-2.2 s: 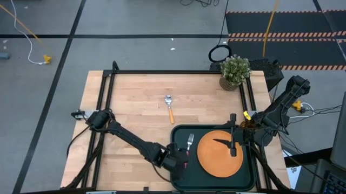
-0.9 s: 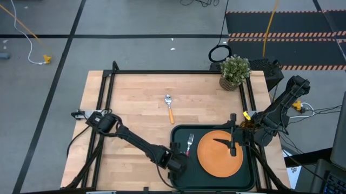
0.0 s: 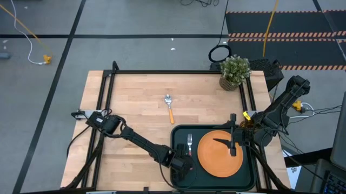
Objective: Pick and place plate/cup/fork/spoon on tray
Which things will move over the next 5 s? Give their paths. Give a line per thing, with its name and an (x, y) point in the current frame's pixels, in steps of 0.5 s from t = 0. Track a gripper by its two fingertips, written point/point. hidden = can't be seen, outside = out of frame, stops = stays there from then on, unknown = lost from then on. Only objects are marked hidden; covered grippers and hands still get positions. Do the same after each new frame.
robot's left gripper: (189, 163)/(189, 163) (191, 161)/(191, 161) (190, 158)/(190, 158) (188, 151)/(188, 151) (190, 152)/(190, 152) (192, 153)/(192, 153) (191, 153)/(191, 153) (186, 131)/(186, 132) (179, 116)/(180, 116) (169, 109)/(172, 110) (167, 109)/(176, 109)

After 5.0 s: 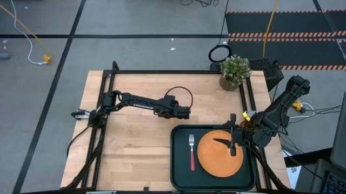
spoon with orange handle: (170, 109) (170, 109) (170, 110) (171, 111) (171, 111) (173, 117) (177, 132) (181, 146) (184, 151) stops
robot's left gripper: (167, 109)/(176, 109) (167, 109)/(175, 109) (168, 108)/(173, 109) (170, 108)/(172, 109) (171, 109)/(172, 110) (173, 114)/(175, 114) (177, 129)/(179, 129) (176, 147)/(178, 147) (185, 151)/(187, 151) stops

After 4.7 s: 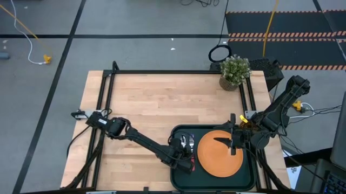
robot's left gripper: (183, 151)/(185, 151) (182, 151)/(185, 151) (180, 151)/(186, 151) (180, 139)/(186, 142) (178, 112)/(183, 118) (166, 100)/(171, 105) (163, 105)/(165, 109) (155, 104)/(156, 106) (153, 102)/(154, 104) (154, 99)/(154, 100) (155, 95)/(156, 96)
robot's right gripper: (214, 138)/(213, 128) (214, 138)/(213, 128) (214, 138)/(213, 128) (213, 139)/(213, 128) (218, 133)/(218, 124) (218, 119)/(218, 119) (211, 113)/(211, 113) (204, 109)/(204, 109) (203, 107)/(203, 107) (204, 108)/(204, 108) (210, 110)/(210, 110)

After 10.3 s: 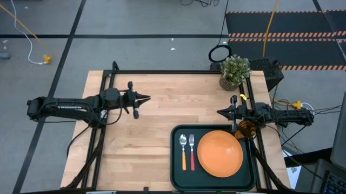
robot's left gripper: (151, 96)/(151, 98) (145, 100)/(145, 102) (145, 107)/(145, 108) (144, 108)/(145, 109) (142, 108)/(143, 110) (141, 108)/(141, 109) (138, 106)/(138, 108) (137, 109)/(138, 110) (137, 111)/(137, 113) stops

